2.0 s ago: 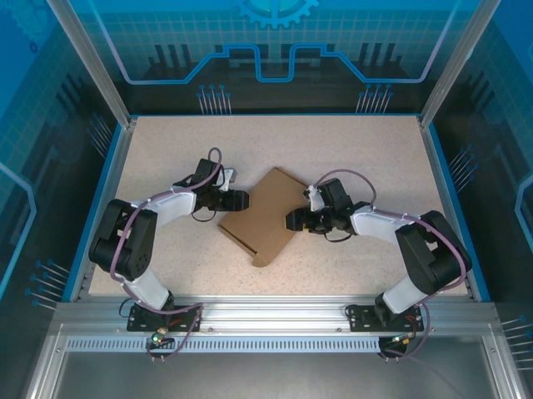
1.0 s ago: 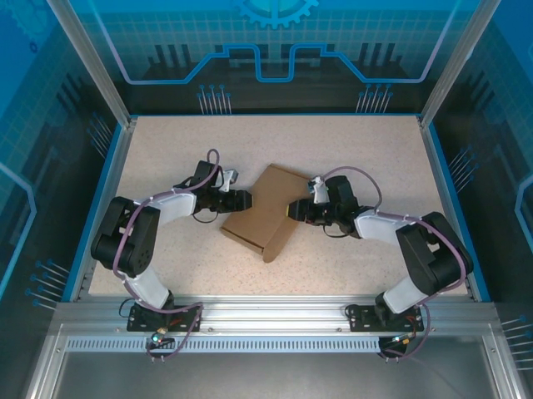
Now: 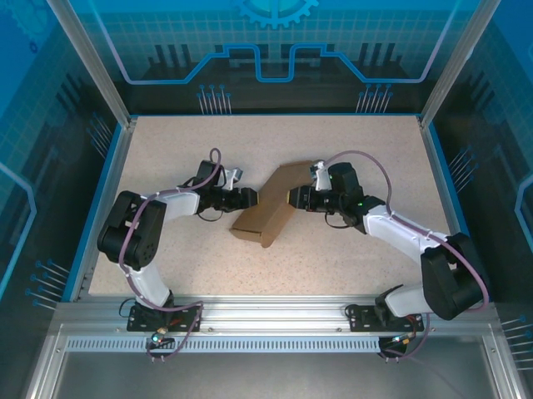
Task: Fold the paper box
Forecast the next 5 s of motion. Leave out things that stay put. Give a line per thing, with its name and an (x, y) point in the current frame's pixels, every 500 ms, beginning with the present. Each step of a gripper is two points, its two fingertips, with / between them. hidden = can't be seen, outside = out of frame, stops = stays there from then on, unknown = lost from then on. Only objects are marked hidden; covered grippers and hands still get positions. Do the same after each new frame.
brown cardboard box: (275, 202) (276, 199) (276, 199) (276, 199) (275, 198) (275, 198) (275, 199) (273, 192) (269, 180) (267, 187) (266, 195)
robot's left gripper: (246, 205)/(259, 202) (250, 208)/(263, 205) (247, 210)/(261, 207) (224, 200)/(241, 200) (236, 212)/(254, 224) (246, 215)/(265, 228) (252, 214)/(265, 225) (248, 209)/(258, 219) (240, 189)/(248, 199) (234, 191)/(239, 203) (232, 197)/(236, 209)
robot's right gripper: (287, 197)/(296, 198) (279, 187)/(288, 188) (274, 183)/(282, 183) (272, 182)/(280, 182) (269, 182)/(276, 181) (271, 184)/(278, 183) (272, 183)/(279, 182) (273, 186)/(288, 182) (295, 157)/(311, 146) (316, 151)/(330, 135) (312, 163)/(318, 148)

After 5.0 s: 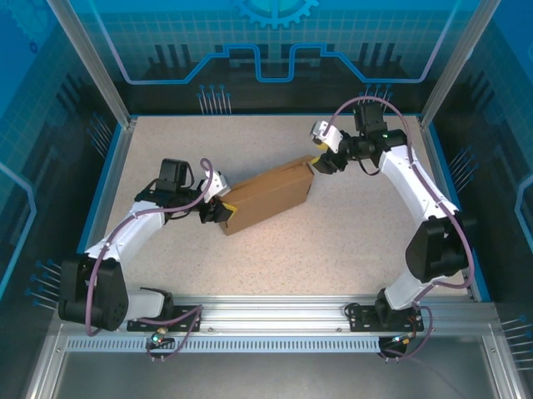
robot's left gripper: (232, 197)/(236, 209) (232, 197)/(236, 209) (231, 196)/(236, 208) (231, 197)/(236, 208) (231, 196)/(236, 208) (231, 195)/(236, 207) (231, 196)/(236, 207) (229, 185)/(238, 203) (218, 180)/(233, 193) (210, 193)/(224, 199) (215, 198)/(219, 200)
robot's right gripper: (312, 163)/(318, 149) (312, 161)/(314, 157) (309, 160)/(309, 159) (307, 160)/(307, 160) (307, 160)/(307, 160) (308, 161)/(308, 161) (310, 165)/(310, 165) stops

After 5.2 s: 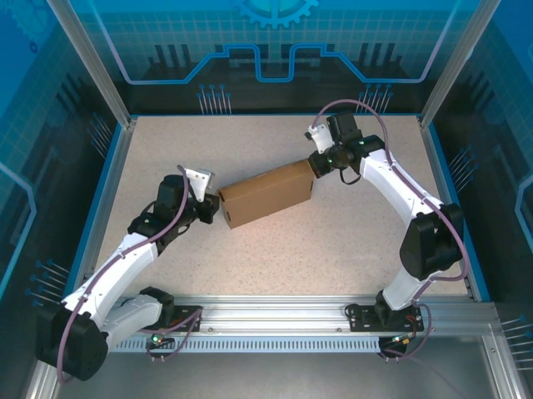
robot's left gripper: (216, 198)/(218, 198) (217, 196)/(218, 196) (221, 196)/(221, 196) (224, 195)/(224, 195) (220, 199)/(221, 199) (211, 200)/(225, 198) (212, 192)/(227, 187) (217, 194)/(228, 190) stops
robot's right gripper: (312, 164)/(312, 164) (312, 164)/(312, 164) (312, 164)/(312, 164) (313, 165)/(313, 165) (312, 166)/(312, 166) (313, 169)/(313, 169) (313, 169)/(313, 169) (311, 170)/(317, 167) (313, 164)/(328, 157) (305, 163)/(317, 160) (305, 167)/(313, 164)

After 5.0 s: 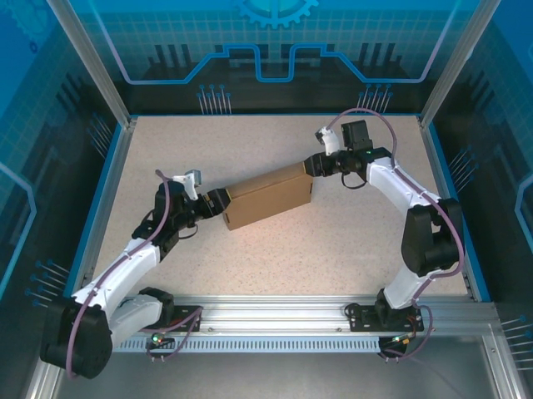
brown cardboard box: (267, 195) (266, 195) (266, 195) (266, 195) (266, 196) (265, 197) (266, 197) (269, 182) (272, 169) (272, 168) (273, 175)
robot's left gripper: (214, 198)/(228, 194) (218, 198)/(225, 195) (212, 199)/(223, 192) (217, 198)/(222, 194) (214, 200)/(223, 195) (211, 203)/(222, 196) (218, 204)/(225, 199) (221, 188)/(227, 184) (224, 162)/(232, 158) (226, 168)/(235, 164) (231, 199)/(241, 195)
robot's right gripper: (305, 167)/(313, 164) (305, 167)/(313, 165) (305, 167)/(313, 164) (305, 168)/(313, 165) (304, 167)/(312, 165) (301, 168)/(312, 166) (299, 171)/(309, 169) (302, 160)/(310, 160) (303, 139)/(312, 138) (307, 156)/(316, 155) (306, 183)/(317, 182)

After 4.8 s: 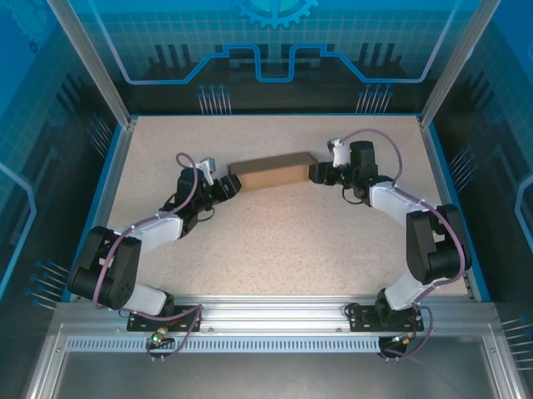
robot's left gripper: (230, 184)/(240, 180) (233, 207)/(244, 202) (227, 203)/(244, 199) (198, 188)/(223, 187) (172, 189)/(201, 185) (172, 188)/(199, 186) (176, 186)/(203, 186) stops
robot's right gripper: (308, 169)/(318, 168) (306, 191)/(318, 191) (312, 187)/(329, 186) (330, 172)/(358, 168) (346, 187)/(377, 183) (355, 191)/(385, 188) (348, 190)/(376, 185) (340, 191)/(367, 185) stops

